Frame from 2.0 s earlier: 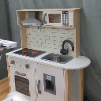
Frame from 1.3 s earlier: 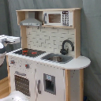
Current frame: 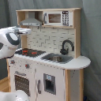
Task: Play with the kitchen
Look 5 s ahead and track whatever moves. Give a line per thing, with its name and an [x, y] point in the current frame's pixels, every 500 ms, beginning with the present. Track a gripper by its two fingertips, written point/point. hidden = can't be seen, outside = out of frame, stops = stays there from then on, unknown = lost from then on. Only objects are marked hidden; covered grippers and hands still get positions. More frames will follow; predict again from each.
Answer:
gripper: [24, 29]/[31, 30] [28, 26]/[36, 27] [33, 25]/[40, 25] [39, 26]/[46, 26] [41, 24]/[48, 24] [43, 22]/[49, 23] [42, 22]/[49, 22] [45, 22]/[45, 22] [44, 22]/[44, 22] [43, 22]/[43, 22] [42, 22]/[42, 22]

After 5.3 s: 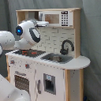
gripper: [42, 23]/[42, 23] [41, 23]/[41, 23] [37, 22]/[46, 23] [31, 18]/[40, 18] [23, 14]/[32, 14] [16, 11]/[25, 11] [14, 9]/[23, 11] [14, 8]/[24, 11] [16, 7]/[25, 10] [16, 7]/[25, 11] [17, 7]/[25, 11]

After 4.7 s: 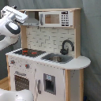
gripper: [17, 7]/[25, 11] [17, 7]/[25, 11] [16, 7]/[24, 12] [14, 7]/[22, 12] [13, 7]/[20, 13] [11, 9]/[18, 15] [12, 9]/[18, 17] [13, 8]/[19, 17] [14, 9]/[19, 18] [13, 12]/[18, 21] [14, 14]/[17, 24]

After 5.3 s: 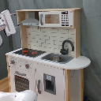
gripper: [16, 15]/[19, 24] [25, 15]/[28, 24] [36, 17]/[38, 26] [39, 16]/[41, 25] [42, 21]/[42, 21] [43, 20]/[43, 20] [45, 19]/[45, 19] [44, 20]/[44, 20] [44, 20]/[44, 20] [43, 21]/[43, 21] [43, 22]/[43, 22]

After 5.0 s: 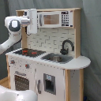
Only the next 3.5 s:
gripper: [43, 22]/[43, 22] [42, 22]/[42, 22] [42, 22]/[42, 22] [40, 20]/[40, 25] [35, 17]/[36, 27] [25, 20]/[28, 29] [18, 24]/[21, 32] [13, 27]/[17, 34]

